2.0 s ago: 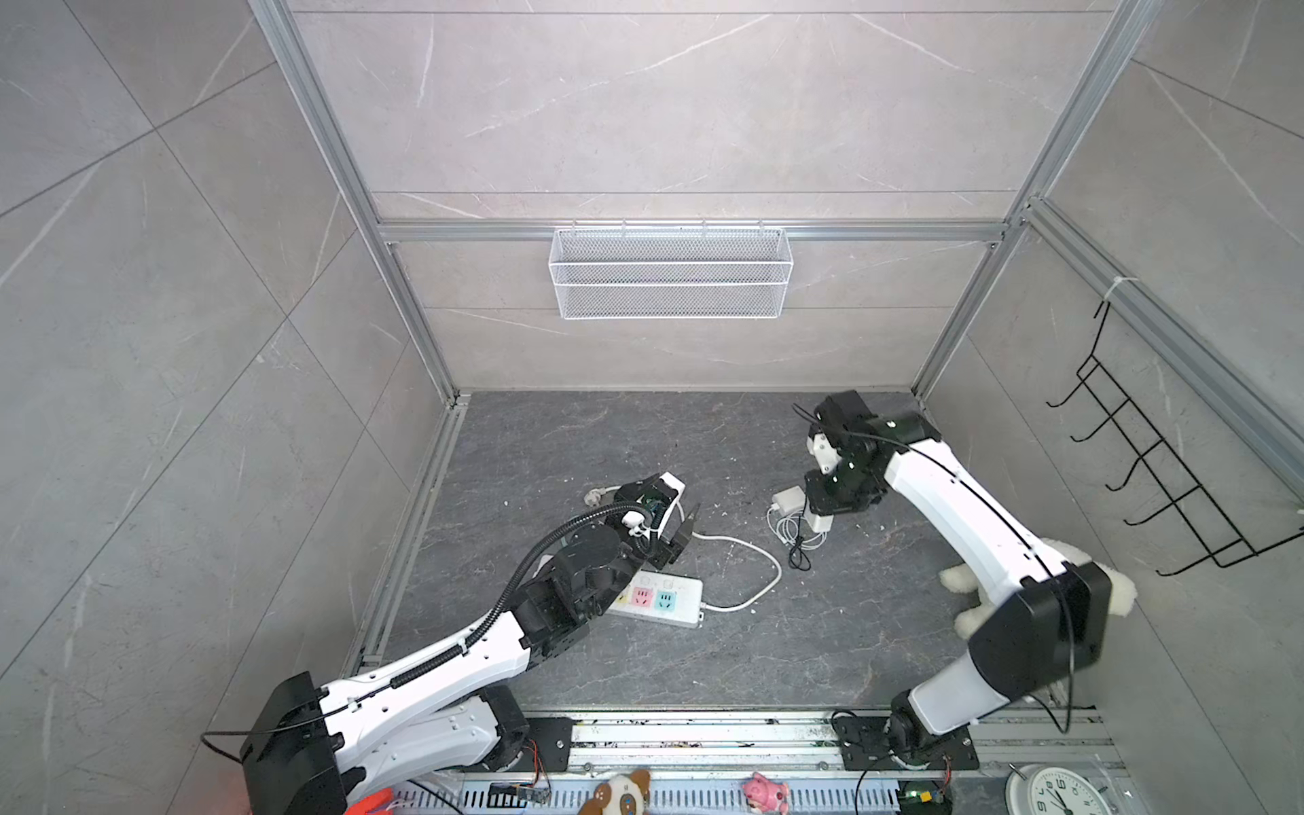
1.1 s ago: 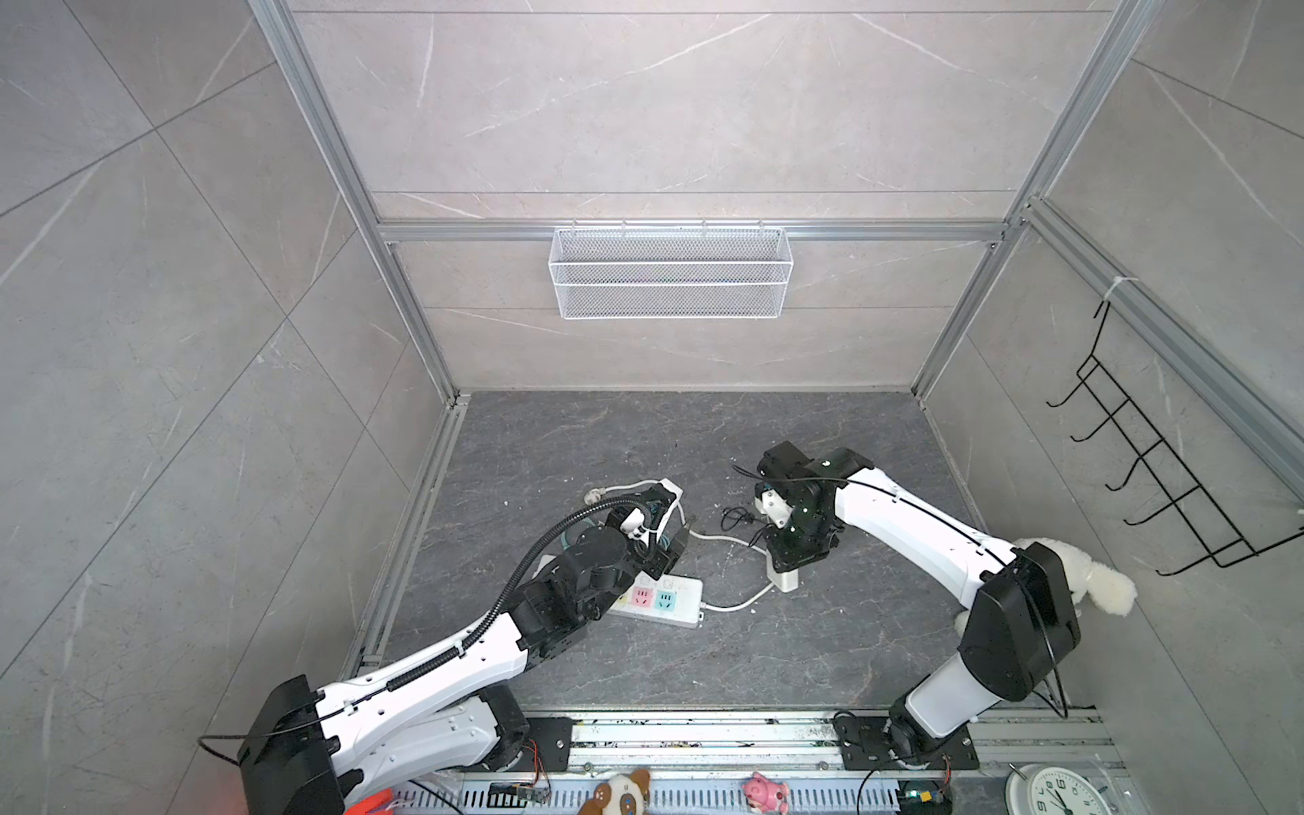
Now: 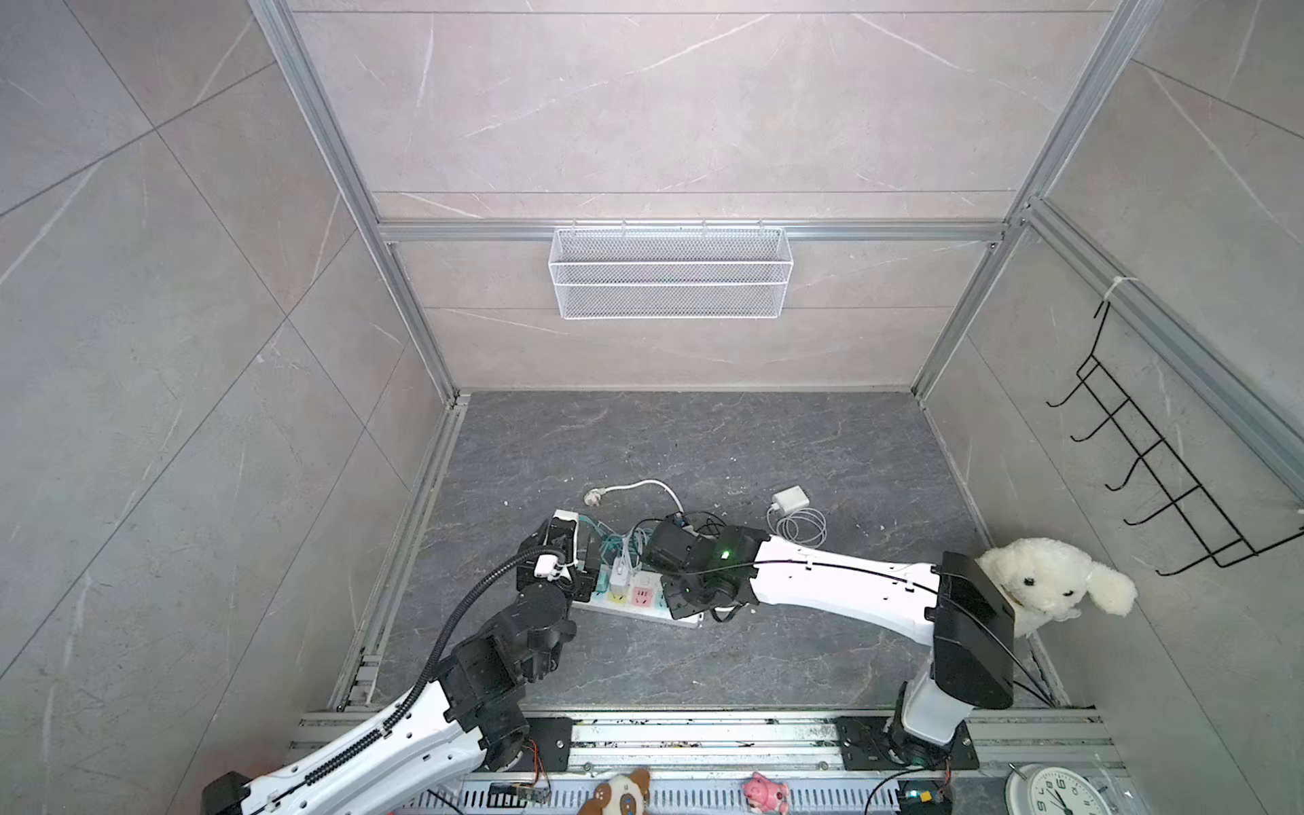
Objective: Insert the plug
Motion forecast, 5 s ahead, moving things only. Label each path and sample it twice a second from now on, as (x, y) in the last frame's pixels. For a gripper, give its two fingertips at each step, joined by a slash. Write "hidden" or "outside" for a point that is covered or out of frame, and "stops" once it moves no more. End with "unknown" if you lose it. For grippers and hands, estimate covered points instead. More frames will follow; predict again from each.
robot's left gripper: (550, 522)/(592, 530) (513, 531)/(559, 530) (514, 531)/(559, 530) (496, 536)/(545, 530) stops
robot's right gripper: (678, 595)/(694, 589) (647, 586)/(665, 582) (636, 587)/(654, 586) (635, 592)/(653, 591) (634, 591)/(652, 590) (634, 591)/(652, 593) (636, 589)/(653, 592) (631, 591)/(648, 592) (630, 585)/(648, 585) (627, 571)/(644, 570) (628, 575)/(645, 574)

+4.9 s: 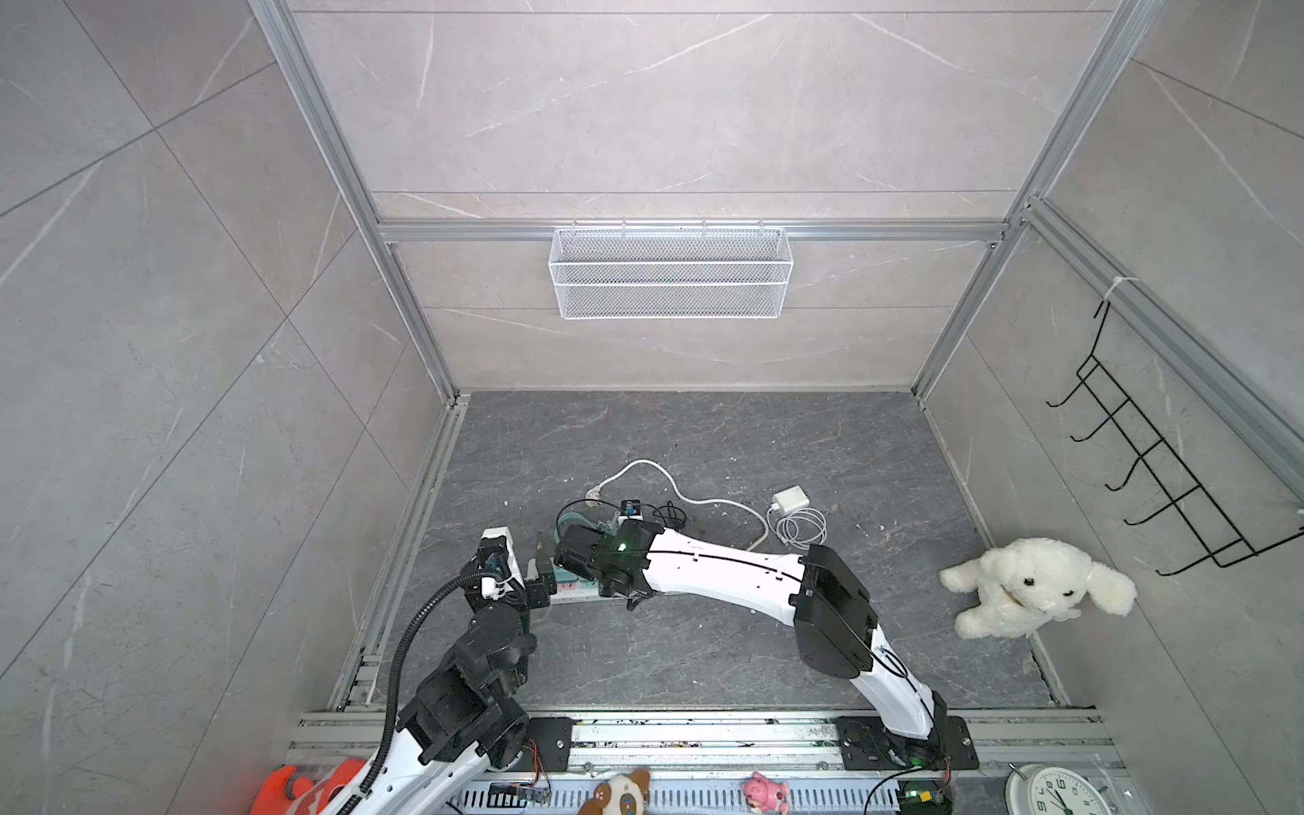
robot's left gripper: (490, 541)/(540, 535) (492, 539)/(541, 534) (494, 540)/(544, 535) (498, 540)/(549, 536) (503, 540)/(556, 538) (524, 522)/(576, 525) (588, 508)/(636, 520) (689, 495)/(732, 522) (723, 497)/(763, 530) (711, 491)/(751, 523) (693, 491)/(735, 522)
robot's right gripper: (628, 574)/(645, 573) (628, 575)/(645, 573) (623, 569)/(641, 567) (623, 575)/(651, 571) (628, 564)/(658, 561) (664, 543)/(694, 542) (736, 501)/(764, 506) (780, 492)/(806, 499) (790, 483)/(816, 490) (781, 490)/(810, 498) (771, 485)/(799, 492)

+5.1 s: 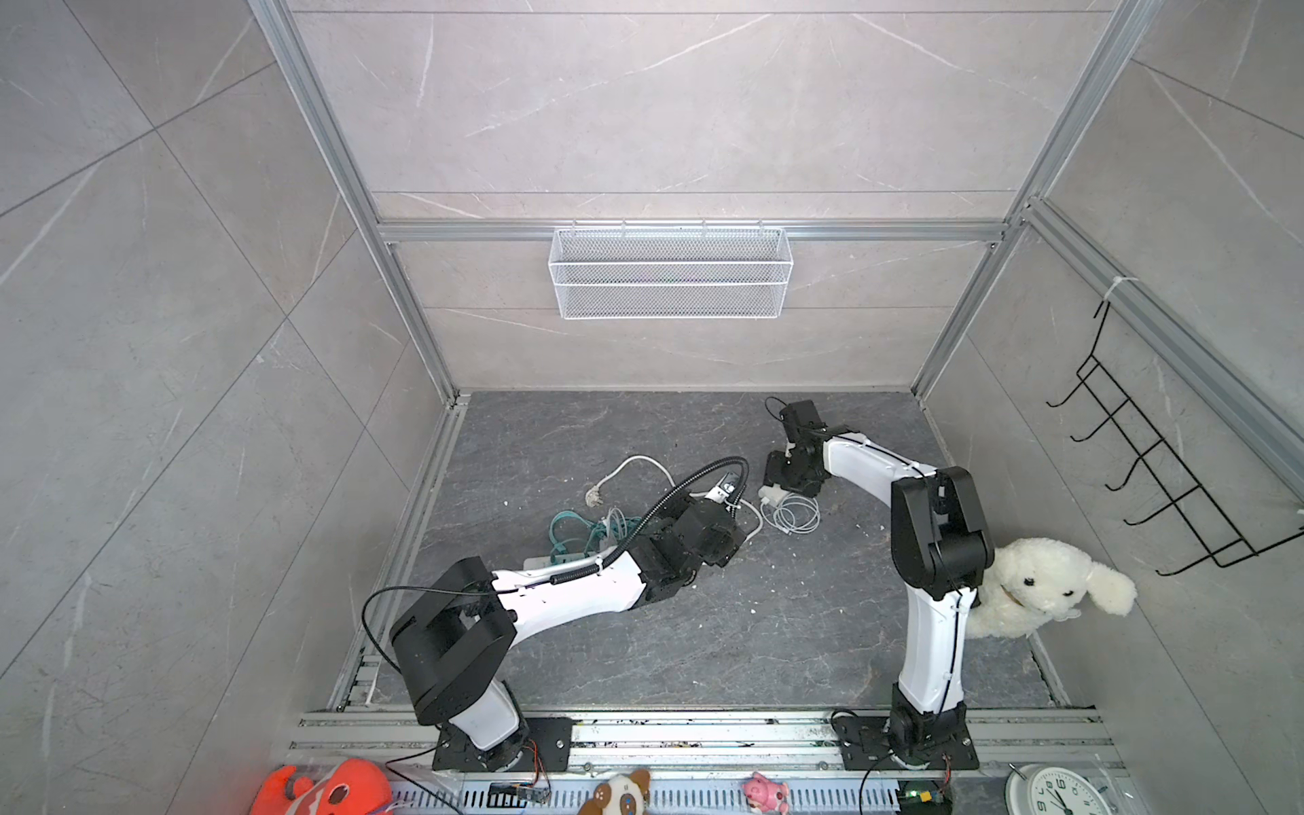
white charger with white cable: (776, 495) (771, 497) (772, 499) (774, 501) (775, 500) (776, 499) (774, 499) (774, 499) (771, 503) (749, 519) (744, 520)
robot's left gripper: (691, 493)/(732, 523) (682, 494)/(724, 523) (680, 492)/(722, 521) (665, 485)/(708, 512) (661, 482)/(702, 510) (663, 482)/(704, 511) (662, 485)/(703, 513) (660, 484)/(701, 512) (651, 484)/(692, 510) (659, 493)/(698, 522) (661, 505)/(699, 519)
robot's right gripper: (767, 481)/(793, 488) (748, 495)/(779, 493) (754, 500)/(783, 498) (766, 520)/(788, 513) (771, 531)/(794, 517) (755, 498)/(781, 491) (755, 497)/(783, 493) (758, 501)/(784, 497) (757, 505)/(777, 500) (743, 533)/(760, 519) (744, 538)/(759, 523)

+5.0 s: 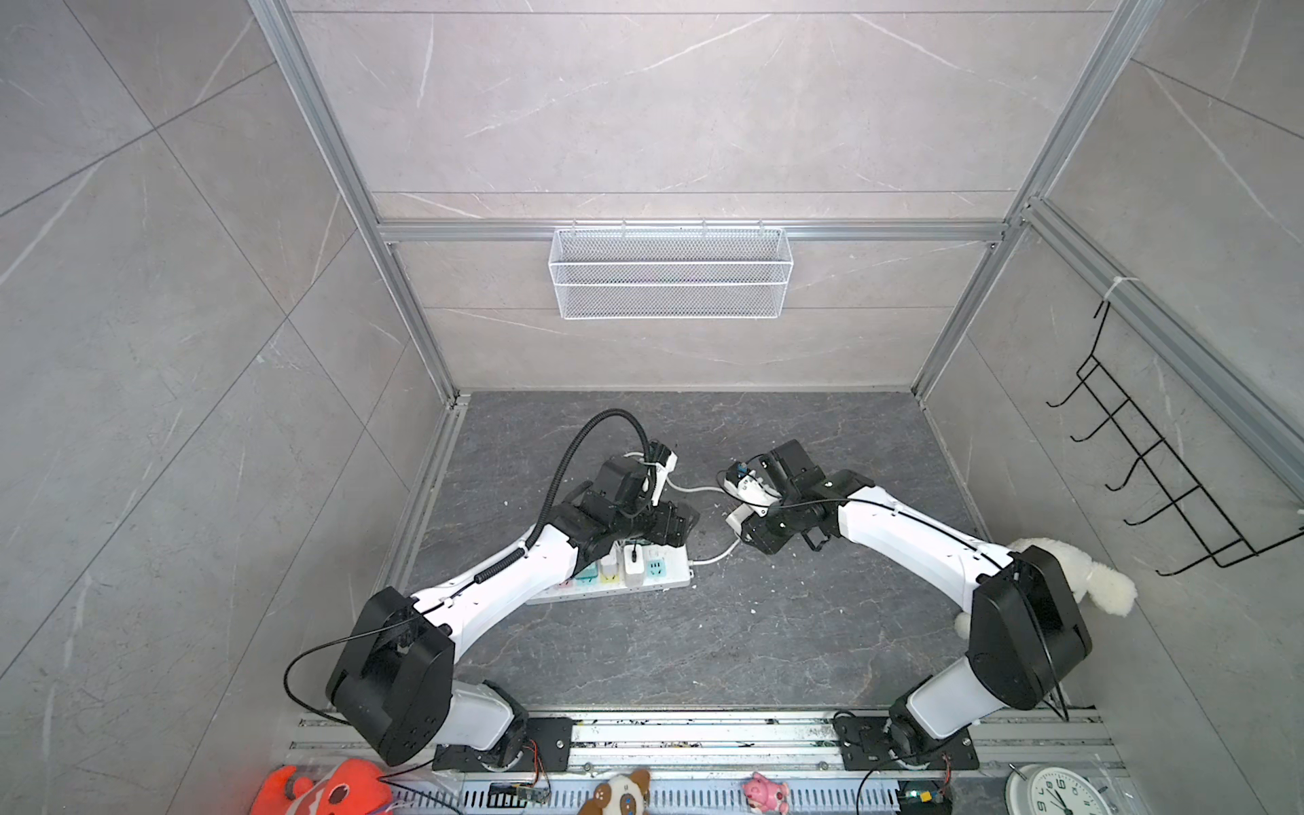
white charger with white cable: (744, 520) (738, 520) (732, 520) (725, 520) (723, 519) (722, 516) (720, 513) (715, 498) (709, 483) (707, 472) (705, 465)
robot's left gripper: (661, 505)/(699, 519) (688, 500)/(718, 506) (699, 503)/(724, 504) (711, 506)/(730, 506) (720, 510)/(732, 510) (722, 507)/(733, 506) (723, 509)/(732, 509) (710, 501)/(720, 500) (698, 475)/(708, 472) (701, 472)/(711, 468) (691, 461)/(700, 456)
robot's right gripper: (744, 538)/(759, 523) (735, 536)/(750, 520) (732, 529)/(746, 512) (728, 532)/(742, 515) (727, 531)/(741, 514) (727, 529)/(741, 511) (720, 525)/(739, 502) (733, 522)/(755, 502) (739, 532)/(758, 535) (717, 497)/(726, 505) (711, 487)/(718, 496)

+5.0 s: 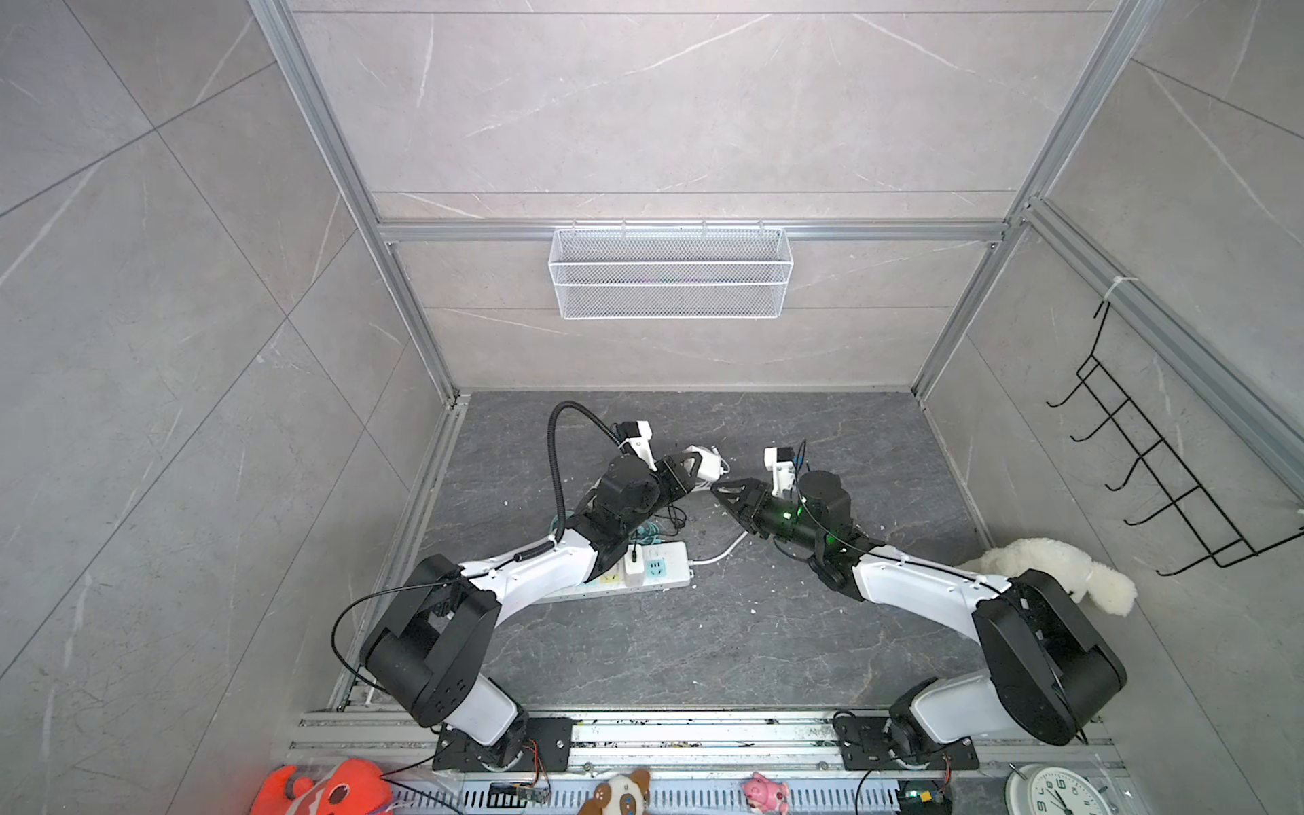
white charger with white cable: (705, 465) (702, 457) (700, 449) (697, 438) (695, 428) (698, 431) (725, 442) (731, 495) (703, 536) (691, 534) (689, 535)
robot's left gripper: (691, 461)/(700, 456) (690, 458)/(698, 453) (687, 452)/(693, 445) (687, 442)/(692, 436) (685, 434)/(689, 427) (685, 455)/(699, 440) (648, 456)/(672, 442) (586, 493)/(620, 482) (584, 521)/(613, 513) (630, 565)/(654, 565) (634, 565)/(658, 564)
robot's right gripper: (711, 487)/(718, 496) (705, 466)/(710, 476) (700, 454)/(702, 464) (699, 439)/(701, 448) (698, 427)/(699, 435) (701, 435)/(705, 441) (729, 438)/(737, 441) (733, 491)/(744, 489) (704, 532)/(716, 527) (687, 540)/(697, 533) (697, 536)/(707, 529)

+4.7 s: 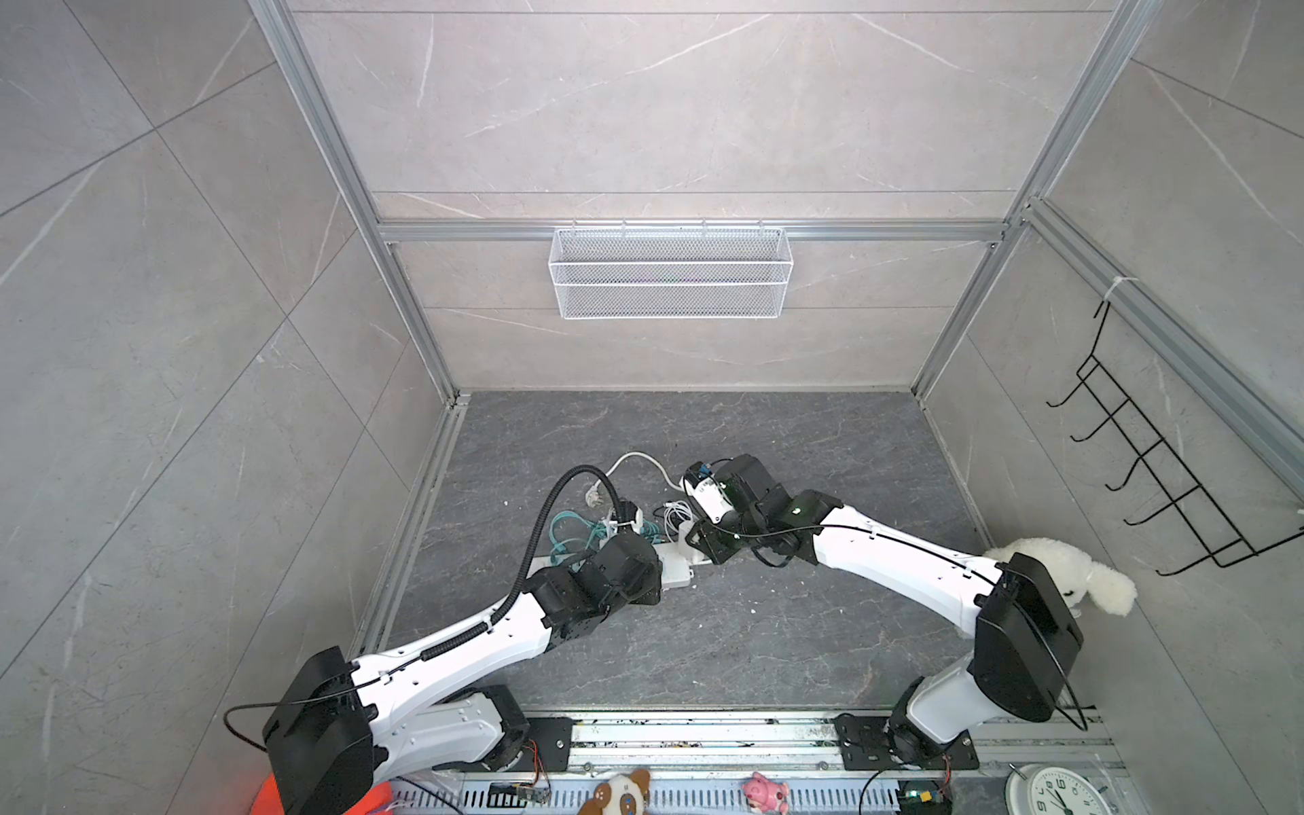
white power strip: (607, 573) (607, 573) (607, 573) (594, 577) (570, 585) stops
white charger with white cable: (687, 534) (691, 536) (696, 538) (683, 563) (660, 601) hidden hidden hidden hidden hidden hidden
robot's left gripper: (636, 566)/(660, 566) (631, 568)/(654, 567) (630, 567)/(652, 564) (599, 588)/(626, 584) (567, 588)/(595, 582) (556, 595)/(585, 588) stops
robot's right gripper: (689, 540)/(699, 532) (696, 535)/(706, 529) (697, 533)/(708, 527) (683, 555)/(693, 548) (656, 600)/(664, 590) (648, 582)/(656, 570) (619, 588)/(626, 575) (609, 591)/(615, 578) stops

